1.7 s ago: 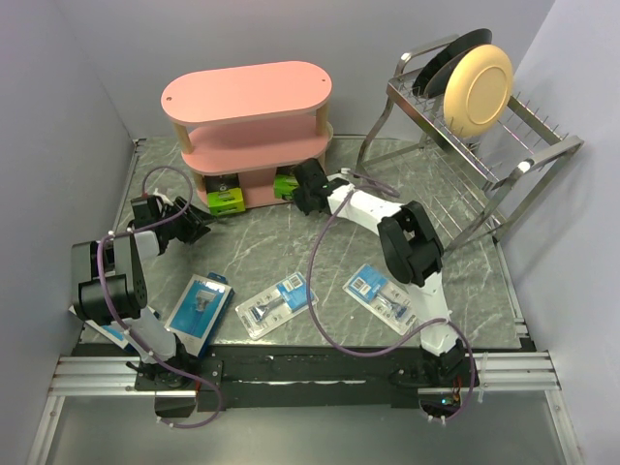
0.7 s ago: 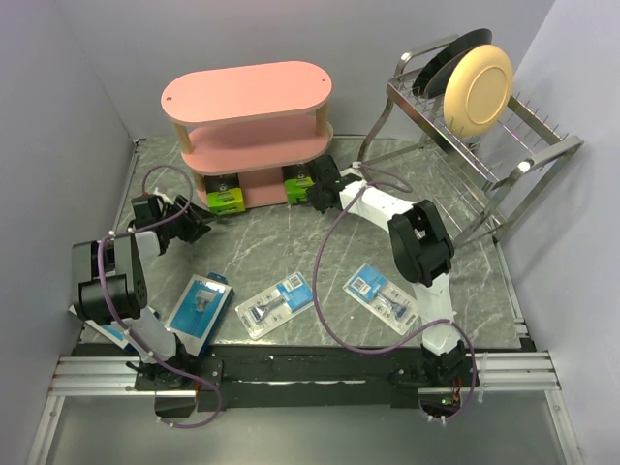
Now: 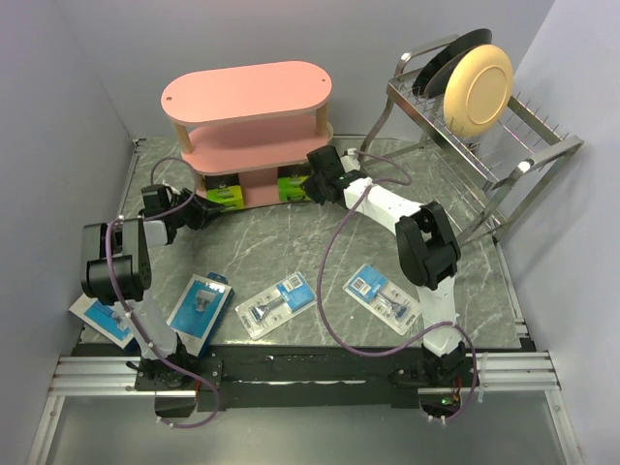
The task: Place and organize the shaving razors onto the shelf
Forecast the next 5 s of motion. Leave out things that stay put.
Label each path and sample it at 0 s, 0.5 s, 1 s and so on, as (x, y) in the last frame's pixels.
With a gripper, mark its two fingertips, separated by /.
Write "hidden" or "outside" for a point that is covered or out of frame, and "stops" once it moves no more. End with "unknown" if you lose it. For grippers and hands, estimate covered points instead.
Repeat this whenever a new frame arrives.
clear and blue razor blister pack: (276, 305) (276, 305) (276, 305) (276, 305) (276, 305) (276, 305) (276, 306) (277, 306) (276, 302) (275, 298) (257, 204)
robot's left gripper: (221, 212)/(224, 206) (217, 209)/(217, 209) (217, 209)/(217, 207) (202, 218)/(207, 202) (250, 247)/(263, 248) (261, 273)/(275, 280) (267, 298)/(278, 310) (275, 299)/(279, 303) (275, 291)/(278, 294) (275, 289)/(279, 293) (290, 236)/(290, 236)
robot's right gripper: (304, 187)/(308, 192) (308, 179)/(311, 183) (308, 185)/(312, 189) (307, 180)/(316, 187) (321, 212)/(342, 209) (359, 199)/(383, 195) (370, 196)/(394, 198) (375, 191)/(398, 195) stops

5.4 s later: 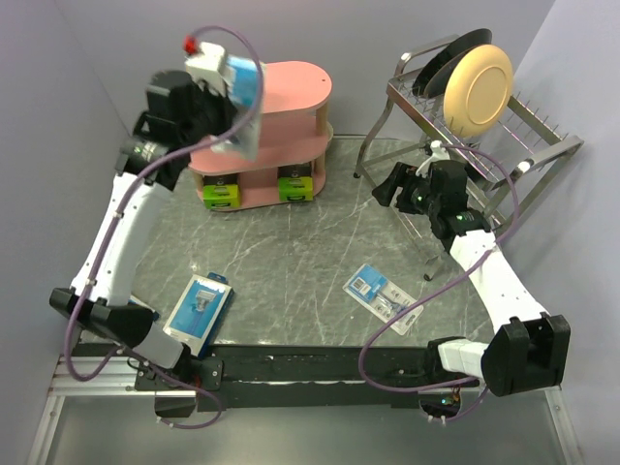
clear and blue razor blister pack: (237, 107) (205, 77) (203, 87) stops
clear and blue razor blister pack: (384, 299) (384, 299) (384, 299) (384, 299) (384, 299) (384, 299) (384, 299) (376, 287) (344, 213) (317, 114) (303, 64)
robot's left gripper: (239, 112)/(239, 112) (200, 78)/(200, 78) (193, 76)/(194, 76) (196, 80)/(201, 80) (165, 65)/(203, 59) (134, 107)/(176, 101) (128, 123)/(166, 113) (129, 123)/(166, 112) (133, 124)/(170, 113) (133, 122)/(170, 111) (139, 132)/(174, 122)
robot's right gripper: (374, 191)/(397, 196) (374, 192)/(397, 198) (378, 198)/(400, 204) (379, 199)/(401, 205) (374, 208)/(396, 198) (386, 294)/(392, 274) (384, 307)/(388, 290) (384, 297)/(385, 294) (351, 222)/(353, 220) (319, 101)/(322, 98) (298, 80)/(301, 78)

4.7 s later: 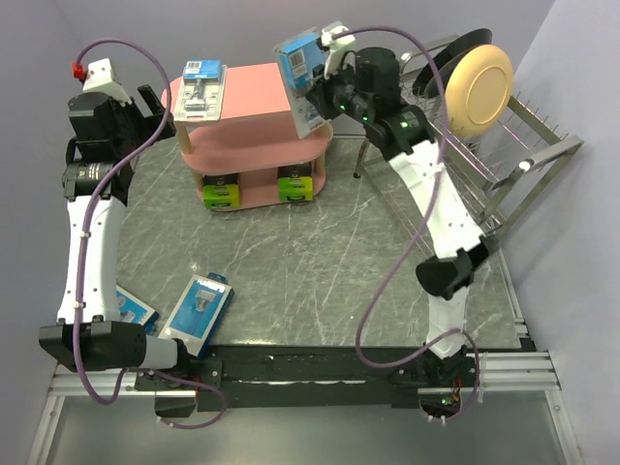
clear and blue razor blister pack: (309, 81) (299, 54) (290, 52) (296, 45) (299, 63) (287, 82) (285, 89) (288, 92) stops
robot's left gripper: (134, 124)/(170, 113) (140, 132)/(175, 121) (144, 133)/(179, 122) (145, 133)/(179, 122) (150, 134)/(183, 123) (144, 133)/(177, 121) (143, 135)/(176, 123) stops
robot's right gripper: (307, 94)/(310, 92) (293, 67)/(296, 66) (284, 63)/(287, 62) (288, 60)/(292, 59) (298, 68)/(302, 67) (286, 95)/(289, 94) (283, 85)/(286, 84) (285, 82)/(296, 79) (286, 83)/(301, 79) (283, 87)/(299, 80) (291, 90)/(301, 85)

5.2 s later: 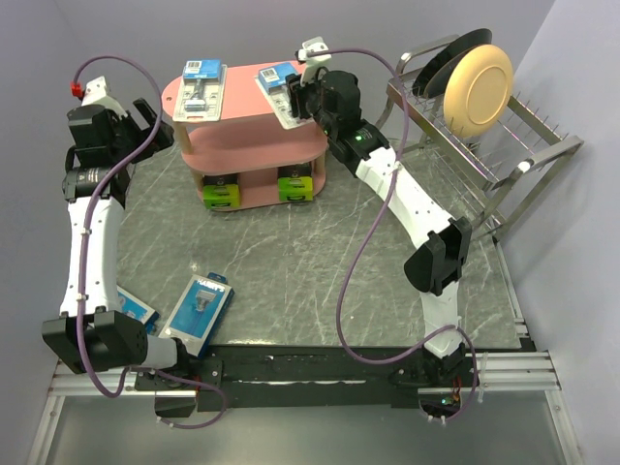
robot's left gripper: (139, 142)/(170, 128) (134, 146)/(164, 131) (127, 148)/(157, 130) (127, 150)/(156, 132) (125, 155)/(153, 136) (126, 156)/(154, 136) (125, 160)/(152, 140) (124, 161)/(152, 142) (165, 217)/(193, 222) (178, 273)/(198, 281) (193, 280)/(197, 283)
robot's right gripper: (288, 91)/(303, 84) (288, 82)/(300, 79) (279, 74)/(302, 72) (287, 79)/(317, 64) (282, 101)/(303, 87) (281, 98)/(300, 92) (278, 97)/(298, 94) (271, 93)/(299, 88) (306, 132)/(343, 119) (278, 251)/(294, 230) (238, 276)/(248, 262)

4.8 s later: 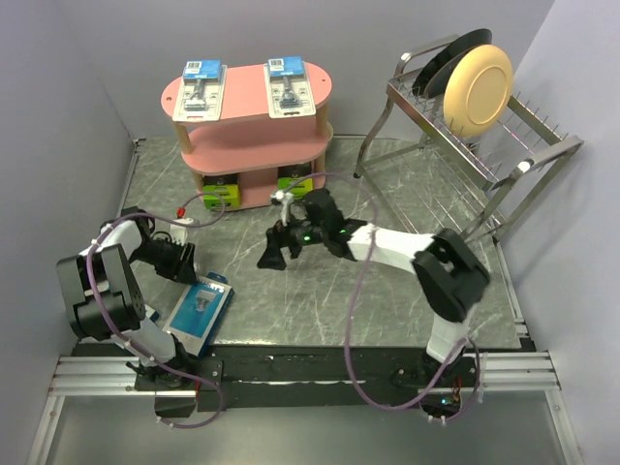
blue Harry's razor box: (198, 314) (199, 315) (200, 316) (200, 316) (205, 312) (251, 276) (268, 271) (258, 253) (255, 268) (249, 259) (251, 244)
robot's left gripper: (187, 279)/(196, 283) (195, 279)/(197, 281) (200, 277)/(202, 279) (202, 273)/(204, 275) (198, 238)/(211, 247) (236, 247)/(252, 239) (247, 280)/(259, 253) (248, 302)/(258, 272) (243, 282)/(250, 261) (225, 269)/(229, 256) (225, 252)/(227, 244)
robot's right gripper: (257, 265)/(269, 248) (226, 275)/(238, 264) (223, 276)/(232, 272) (224, 284)/(228, 282) (233, 281)/(233, 281) (286, 240)/(286, 240) (308, 268)/(308, 268) (295, 253)/(295, 253) (287, 276)/(287, 276) (285, 267)/(285, 267) (289, 246)/(310, 252)

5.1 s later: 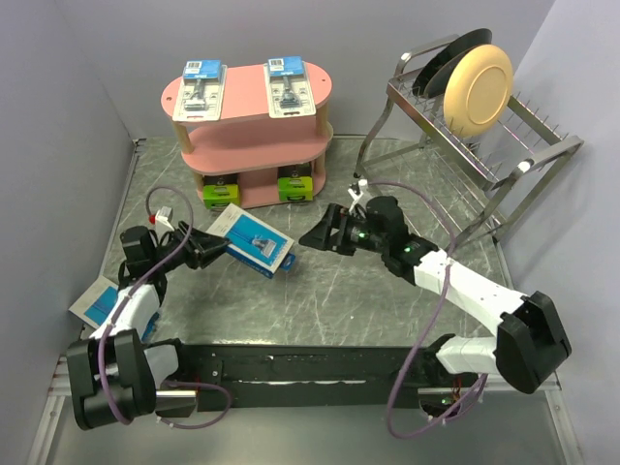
blue Harry's razor box: (251, 240) (253, 243) (256, 257) (254, 255) (253, 258) (273, 222) (283, 159) (287, 147) (291, 138) stops
robot's left gripper: (228, 247)/(229, 240) (229, 240)/(230, 235) (232, 253)/(232, 249) (231, 250)/(230, 246) (230, 252)/(229, 244) (204, 236)/(204, 227) (203, 242)/(207, 232) (202, 245)/(208, 233) (202, 246)/(208, 233) (198, 249)/(207, 233) (151, 267)/(169, 242)
robot's right gripper: (299, 241)/(318, 245) (297, 259)/(307, 260) (281, 266)/(290, 267) (279, 273)/(285, 274) (281, 272)/(284, 272) (299, 237)/(303, 239) (302, 178)/(307, 181) (307, 152)/(312, 157) (311, 145)/(319, 154) (312, 151)/(315, 154) (305, 163)/(305, 163)

